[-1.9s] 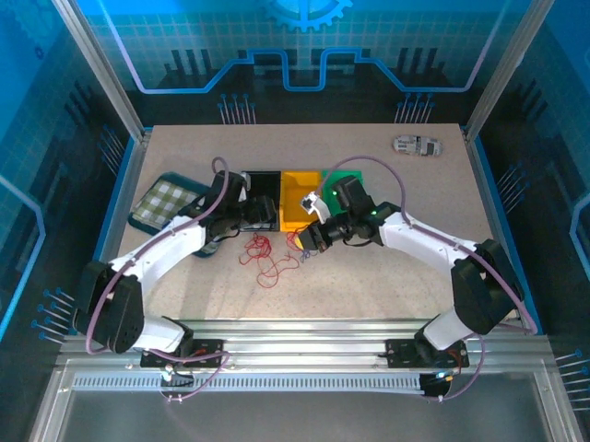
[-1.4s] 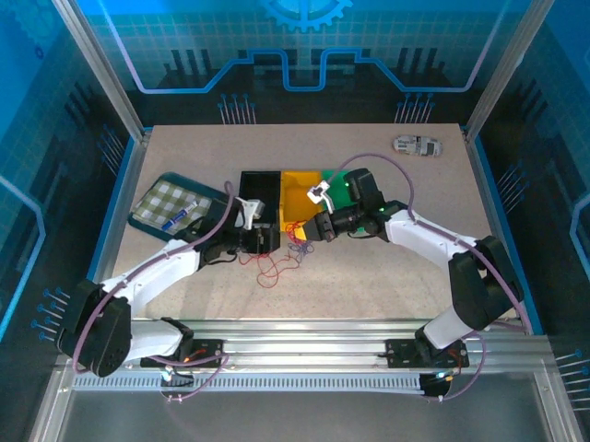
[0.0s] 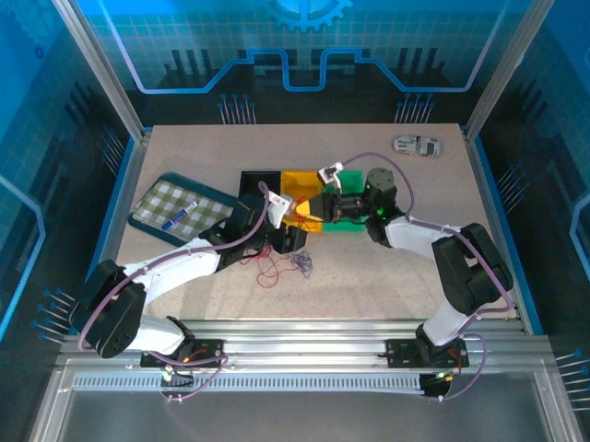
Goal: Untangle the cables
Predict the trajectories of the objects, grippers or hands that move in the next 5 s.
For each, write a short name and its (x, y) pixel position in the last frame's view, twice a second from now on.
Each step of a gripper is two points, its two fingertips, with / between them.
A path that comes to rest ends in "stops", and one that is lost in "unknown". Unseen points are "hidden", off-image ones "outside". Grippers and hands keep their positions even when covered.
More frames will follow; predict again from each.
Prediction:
red cable: (298, 214) (305, 201) (308, 199) (310, 197) (319, 191) (322, 181) (301, 198) (301, 210) stops
red cable: (257, 250) (257, 250) (257, 250) (257, 250) (257, 250) (257, 250) (257, 250) (257, 250) (257, 250) (261, 242) (269, 228)
red cable: (265, 265) (265, 265) (265, 265) (265, 265) (265, 265) (265, 265) (265, 265) (265, 265) (265, 265) (264, 258) (263, 244)
robot's left gripper: (296, 228)/(307, 234) (287, 240)/(296, 245) (287, 233)/(303, 242) (313, 223)/(320, 228) (303, 233)/(303, 233) (273, 248)/(285, 253) (243, 220)/(267, 217) (234, 234)/(258, 230) (260, 241)/(276, 243) (267, 239)/(267, 239) (270, 219)/(270, 219)
robot's right gripper: (298, 210)/(298, 210) (307, 195)/(307, 195) (308, 202)/(308, 202) (307, 201)/(307, 201) (319, 189)/(319, 189) (324, 186)/(324, 186) (298, 194)/(299, 194) (291, 186)/(302, 186) (294, 198)/(304, 198) (296, 211)/(305, 209) (282, 260)/(291, 256)

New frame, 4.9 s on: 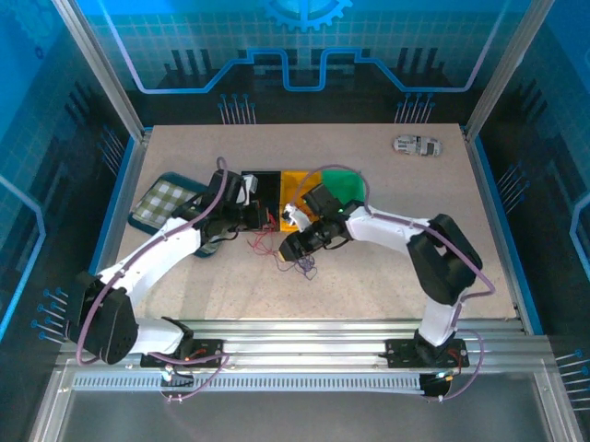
red cable: (267, 227) (276, 236) (279, 241) (292, 238) (286, 237) (282, 237) (289, 238) (293, 238) (295, 241) (278, 208) (295, 201)
red cable: (261, 244) (274, 243) (277, 248) (296, 242) (291, 241) (288, 241) (294, 244) (298, 243) (303, 243) (362, 235) (375, 234)
thin red cable: (275, 254) (281, 255) (283, 254) (300, 250) (339, 251) (367, 252) (356, 254) (348, 257) (345, 256) (364, 251) (370, 251)
purple cable: (299, 262) (302, 264) (303, 264) (305, 264) (324, 259) (340, 255) (347, 257) (350, 258) (348, 258) (352, 252) (357, 250)
robot's left gripper: (265, 216)/(265, 216) (275, 226)/(275, 226) (285, 233)/(285, 233) (288, 228)/(288, 228) (282, 226)/(282, 226) (280, 229)/(280, 229) (287, 228)/(287, 228) (291, 231)/(291, 231) (294, 234)/(294, 234) (271, 202)/(271, 202) (288, 194)/(288, 194)
robot's right gripper: (282, 256)/(290, 252) (283, 263)/(293, 256) (281, 247)/(287, 240) (317, 253)/(317, 253) (372, 255)/(372, 255) (402, 254)/(412, 262) (337, 236)/(355, 230) (302, 252)/(316, 241) (303, 246)/(303, 246) (364, 238)/(364, 238) (382, 248)/(382, 248)

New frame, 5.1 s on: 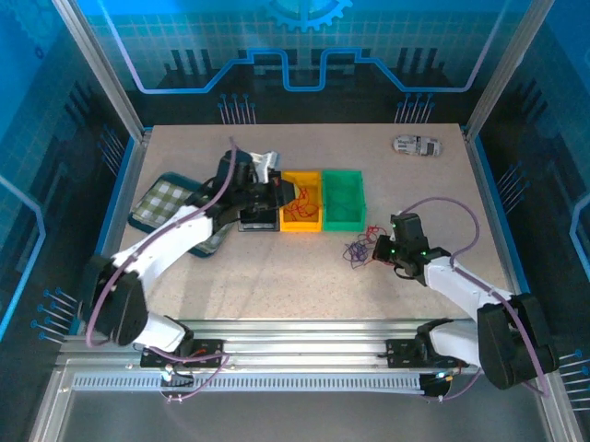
red cable: (375, 235) (363, 232) (350, 224) (338, 215) (339, 206) (349, 197) (360, 189) (376, 201) (323, 190) (309, 188) (308, 189)
thin red cable: (371, 251) (364, 253) (358, 252) (353, 250) (353, 246) (355, 240) (357, 235) (335, 238) (315, 247) (309, 248) (307, 247)
purple cable: (359, 250) (356, 252) (349, 250) (341, 247) (339, 248) (339, 251) (339, 254) (303, 257) (277, 259) (270, 258) (267, 256)
robot's left gripper: (297, 192)/(297, 192) (297, 181)/(316, 177) (298, 194)/(317, 194) (308, 224)/(325, 233) (325, 241)/(341, 258) (332, 227)/(344, 239) (339, 235)/(339, 235) (296, 244)/(296, 244) (270, 243)/(270, 243) (264, 239)/(264, 239) (258, 236)/(258, 236)
robot's right gripper: (380, 245)/(380, 245) (366, 241)/(366, 241) (359, 227)/(359, 227) (341, 217)/(341, 217) (338, 215)/(338, 215) (339, 212)/(339, 212) (357, 204)/(357, 204) (384, 217)/(384, 217) (325, 202)/(325, 202) (302, 190)/(318, 193) (297, 243)/(312, 236)

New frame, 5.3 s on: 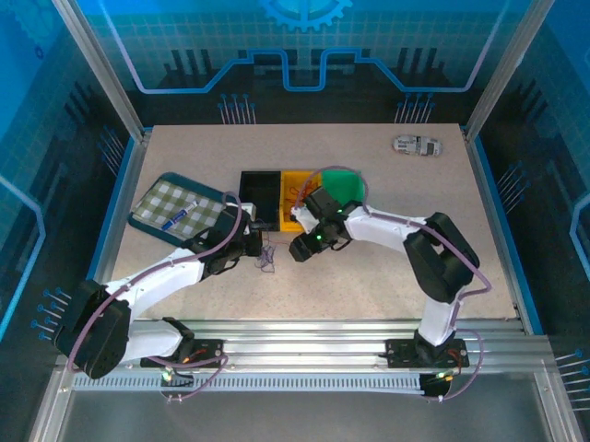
thin red cable: (305, 246) (342, 229) (378, 211) (371, 178) (338, 160) (312, 160) (303, 170) (299, 183) (300, 190) (302, 195) (302, 197)
robot's left gripper: (257, 237)/(257, 237) (257, 237)/(257, 237) (250, 238)/(250, 238) (250, 246)/(250, 246) (252, 244)/(252, 244) (253, 242)/(253, 242) (251, 241)/(251, 241) (252, 240)/(252, 240) stops
robot's right gripper: (296, 254)/(310, 244) (301, 256)/(303, 254) (343, 216)/(343, 216) (374, 155)/(374, 155) (313, 142)/(313, 142) (295, 125)/(295, 125) (290, 129)/(290, 129) (283, 162)/(283, 162) (278, 171)/(278, 171) (295, 191)/(295, 191) (286, 187)/(294, 185)

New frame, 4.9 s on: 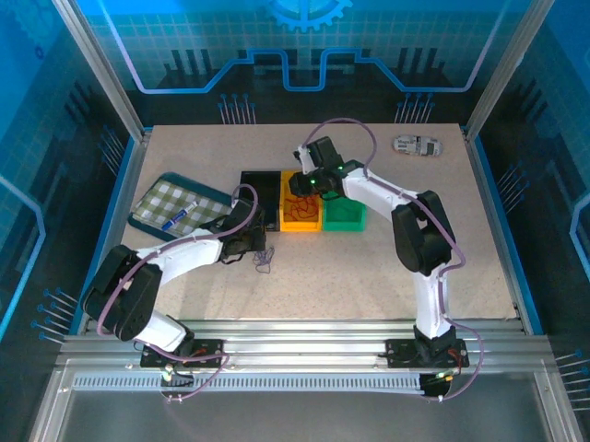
purple cable: (264, 258) (264, 258) (266, 257) (283, 255) (287, 254) (287, 254) (287, 254) (288, 253) (292, 250) (307, 238) (321, 227)
robot's left gripper: (255, 237)/(255, 237) (255, 237)/(255, 237) (262, 239)/(262, 239) (269, 230)/(287, 234) (262, 246)/(278, 248) (271, 254)/(284, 258) (277, 260)/(279, 261) (277, 257)/(277, 257) (256, 248)/(256, 248) (249, 248)/(249, 248) (209, 213)/(209, 213)
robot's right gripper: (292, 188)/(295, 187) (287, 175)/(300, 171) (296, 180)/(310, 176) (301, 224)/(314, 219) (298, 234)/(311, 228) (295, 238)/(306, 234) (298, 243)/(309, 238) (303, 247)/(304, 247) (353, 232)/(353, 232) (393, 230)/(393, 230) (396, 229)/(396, 229)

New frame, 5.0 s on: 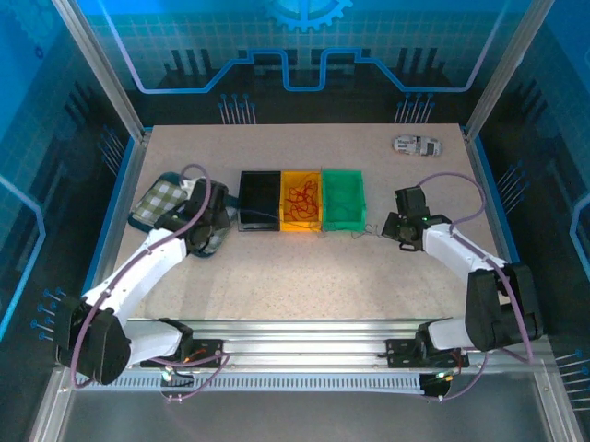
purple cable: (321, 227) (332, 227) (335, 232) (329, 245) (326, 252) (333, 240) (327, 234) (324, 233) (306, 254) (300, 265) (298, 263)
robot's left gripper: (210, 214)/(210, 214) (169, 204)/(169, 204) (193, 192)/(193, 192) (268, 243)/(287, 249) (283, 225)/(304, 240) (315, 213)/(334, 228) (329, 206)/(344, 215) (311, 213)/(311, 213) (281, 239)/(281, 239) (267, 260)/(267, 260) (271, 251)/(271, 251)
robot's right gripper: (396, 229)/(396, 229) (420, 241)/(420, 241) (423, 240)/(424, 241) (395, 228)/(396, 229) (383, 172)/(385, 172) (359, 173)/(361, 174) (351, 166)/(352, 166) (373, 159)/(374, 159) (392, 175)/(394, 175) (397, 189)/(400, 190) (306, 256)/(318, 250)

